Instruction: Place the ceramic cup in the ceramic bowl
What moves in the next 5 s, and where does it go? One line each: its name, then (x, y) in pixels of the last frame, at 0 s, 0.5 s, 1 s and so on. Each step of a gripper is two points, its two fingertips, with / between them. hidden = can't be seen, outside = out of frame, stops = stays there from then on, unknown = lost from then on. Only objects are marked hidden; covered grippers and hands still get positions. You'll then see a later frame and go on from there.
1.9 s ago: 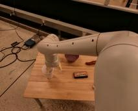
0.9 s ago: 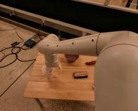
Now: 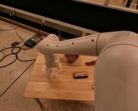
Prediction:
white cup: (48, 72) (48, 72) (48, 72) (48, 72) (48, 72) (48, 72) (48, 72) (48, 69) (51, 60) (58, 53) (65, 49)
robot's right gripper: (48, 73)/(61, 72) (48, 73)/(61, 72) (48, 73)/(61, 72) (47, 72)/(60, 70) (45, 71)/(58, 68) (46, 70)/(58, 68) (48, 72)/(57, 70) (52, 69)/(53, 69) (55, 60)/(56, 60) (63, 52)/(64, 52) (70, 50)/(71, 50)

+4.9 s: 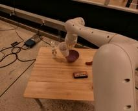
white cup: (64, 49) (69, 49) (70, 51) (71, 53) stops
robot's right gripper: (69, 50)/(70, 50) (74, 50)/(74, 51) (74, 53)/(75, 53) (75, 55)/(76, 55) (73, 55)/(79, 56) (70, 53)/(81, 56) (70, 53)/(81, 55) (70, 49)/(81, 50) (71, 46)/(82, 46) stops

